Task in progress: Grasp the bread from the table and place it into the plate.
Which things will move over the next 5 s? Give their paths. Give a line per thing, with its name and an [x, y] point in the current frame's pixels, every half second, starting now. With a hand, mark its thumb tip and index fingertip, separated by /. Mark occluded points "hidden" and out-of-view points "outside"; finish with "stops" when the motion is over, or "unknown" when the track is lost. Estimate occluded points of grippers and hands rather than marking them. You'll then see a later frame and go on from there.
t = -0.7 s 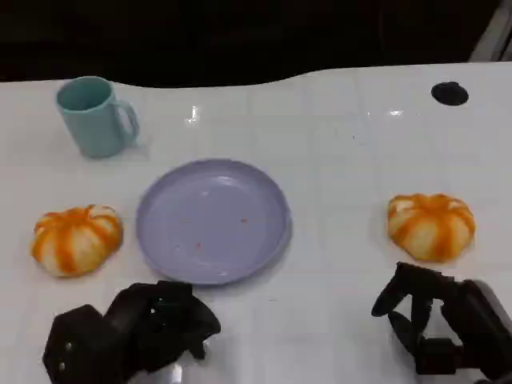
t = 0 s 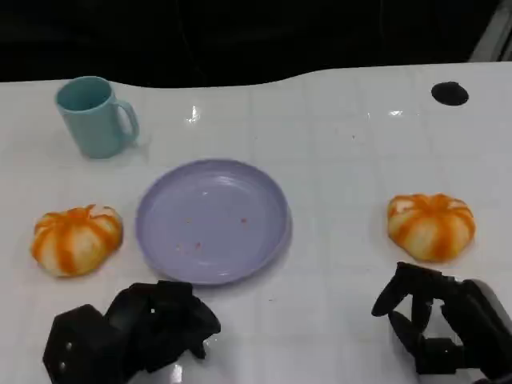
orange-striped bread roll: [431, 227] [431, 227] [431, 227] [431, 227] [431, 227] [431, 228] [430, 228] [430, 229] [408, 221] [343, 211] [272, 208]
right robot hand: [390, 314]/[374, 314] [391, 304]/[376, 277] [393, 295]/[378, 240] [405, 283]/[393, 202] [411, 270]/[396, 184] [408, 261]/[392, 186] [412, 260]/[397, 200] [416, 258]/[402, 213] [397, 252]/[382, 213] [335, 246]/[320, 208] [267, 244]/[251, 207]

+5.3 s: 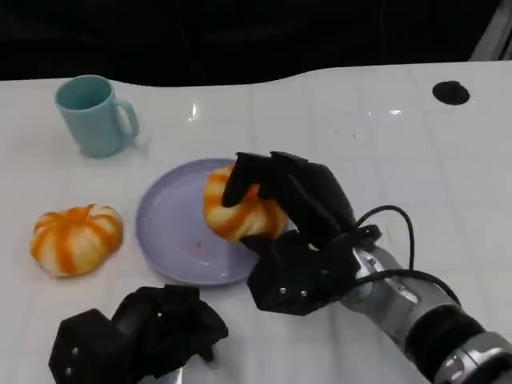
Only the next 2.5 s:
orange-striped bread roll: [246, 204] [229, 231] [225, 238] stops
right robot hand: [241, 239]/[225, 204] [220, 243]/[198, 175] [243, 251]/[223, 164] [311, 279]/[288, 195] [358, 285]/[342, 261] [386, 317]/[370, 313]

